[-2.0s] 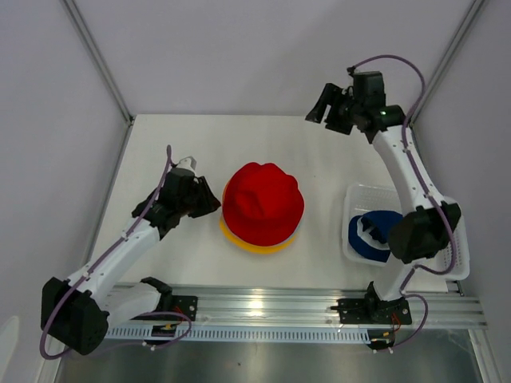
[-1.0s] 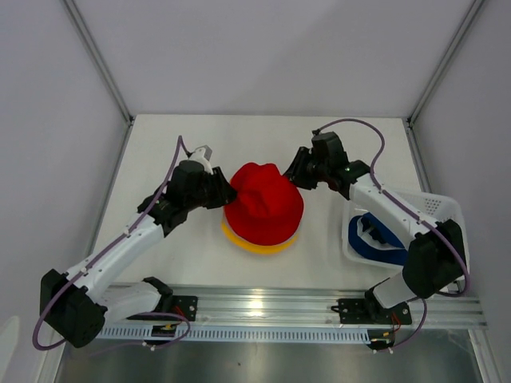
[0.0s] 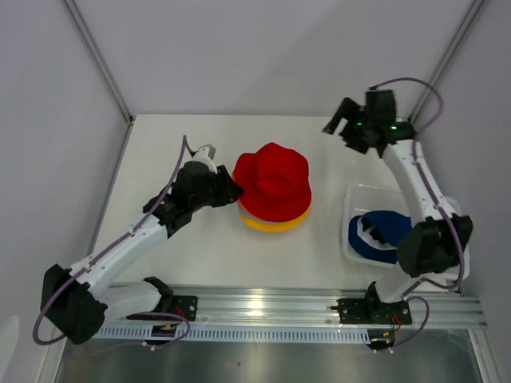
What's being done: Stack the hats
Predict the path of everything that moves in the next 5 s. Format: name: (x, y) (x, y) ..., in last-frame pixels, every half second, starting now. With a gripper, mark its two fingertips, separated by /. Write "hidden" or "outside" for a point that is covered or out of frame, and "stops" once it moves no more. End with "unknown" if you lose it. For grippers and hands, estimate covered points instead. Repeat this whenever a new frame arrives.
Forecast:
blue bucket hat: (385, 238) (385, 238) (385, 238) (367, 200) (336, 136) (291, 93) (242, 122) (249, 142) (274, 154) (277, 165) (275, 170)
robot's left gripper: (232, 191)/(242, 189) (189, 182)/(215, 177) (179, 193)/(206, 189) (175, 195)/(202, 191) (175, 194)/(203, 190) (173, 188)/(201, 181) (172, 193)/(197, 183) (170, 194)/(194, 183) (176, 190)/(199, 178) (206, 181)/(221, 164) (236, 182)/(243, 162)
robot's right gripper: (324, 130)/(345, 143) (372, 194)/(385, 223) (372, 206)/(377, 236) (373, 217)/(373, 217) (372, 136)/(372, 136) (286, 71)/(286, 71) (236, 102)/(236, 102) (284, 139)/(284, 139) (305, 167)/(305, 167) (297, 194)/(297, 194) (294, 198)/(294, 198)

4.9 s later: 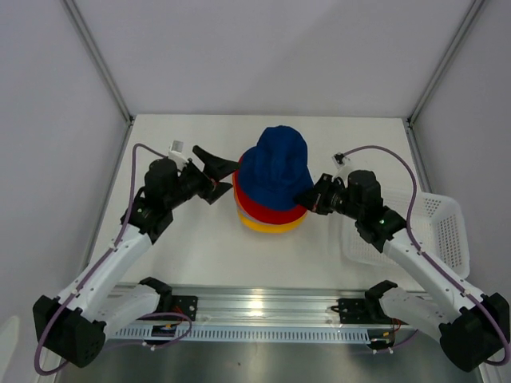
robot's left gripper: (231, 183)/(239, 164) (241, 193)/(249, 173) (251, 179)/(251, 179) (250, 180)/(250, 180) (252, 181)/(252, 181) (252, 182)/(252, 182) (253, 184)/(253, 184) (249, 182)/(249, 182) (248, 186)/(248, 186) (241, 194)/(241, 194) (238, 198)/(239, 197)
robot's right gripper: (294, 199)/(294, 199) (295, 194)/(295, 194) (292, 194)/(294, 195) (327, 163)/(336, 174) (313, 183)/(317, 198) (315, 166)/(317, 181) (309, 165)/(310, 174) (307, 161)/(307, 161) (314, 168)/(314, 168) (313, 180)/(313, 180) (308, 175)/(308, 175)

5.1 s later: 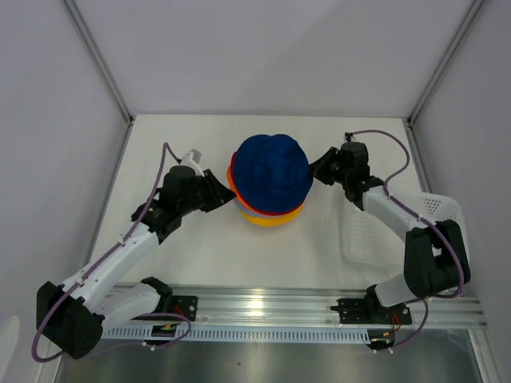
blue bucket hat: (271, 173) (267, 163) (265, 160) (265, 160) (264, 160) (265, 164) (259, 169) (258, 175) (258, 176) (257, 176) (261, 182)
red bucket hat: (269, 177) (265, 168) (263, 167) (264, 167) (266, 166) (269, 170) (264, 176) (263, 180) (263, 181) (263, 181) (263, 186)
lavender bucket hat: (267, 184) (263, 177) (262, 176) (263, 177) (265, 178) (267, 185) (265, 192) (267, 195) stops
orange bucket hat: (265, 179) (262, 172) (262, 170) (262, 170) (265, 171) (267, 176) (265, 181) (265, 186) (265, 187) stops
teal bucket hat: (268, 186) (264, 179) (263, 178) (264, 178) (268, 180) (270, 186) (269, 192) (270, 196) stops
robot's left gripper: (229, 196)/(234, 193) (211, 146)/(221, 142) (228, 146)/(237, 140) (232, 151)/(241, 145) (235, 159)/(235, 159) (235, 176)/(235, 176) (224, 175)/(224, 175) (232, 196)/(232, 196) stops
robot's right gripper: (306, 168)/(306, 168) (292, 152)/(292, 152) (290, 143)/(290, 143) (288, 144)/(288, 144) (289, 145)/(289, 145) (292, 153)/(292, 153) (334, 129)/(348, 144) (305, 156)/(316, 171) (292, 164)/(300, 175) (291, 171)/(291, 171) (297, 187)/(297, 187)

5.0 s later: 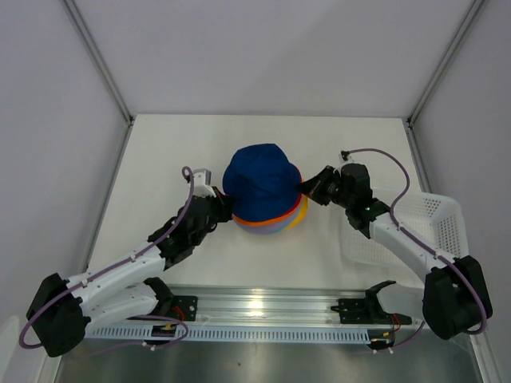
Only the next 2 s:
blue bucket hat: (261, 183) (260, 182) (256, 184) (255, 175) (255, 174)
yellow bucket hat: (272, 198) (267, 197) (265, 196) (267, 189) (267, 186)
lavender bucket hat: (265, 199) (263, 196) (260, 196) (260, 189) (260, 188)
teal bucket hat: (267, 199) (264, 196) (262, 196) (263, 189) hidden
robot's left gripper: (234, 198)/(234, 198) (235, 198)/(235, 198) (234, 205)/(234, 205) (230, 205)/(238, 204) (171, 180)/(197, 171)
robot's right gripper: (297, 187)/(297, 187) (294, 186)/(294, 186) (291, 182)/(291, 182) (289, 169)/(295, 172) (328, 122)/(351, 130)

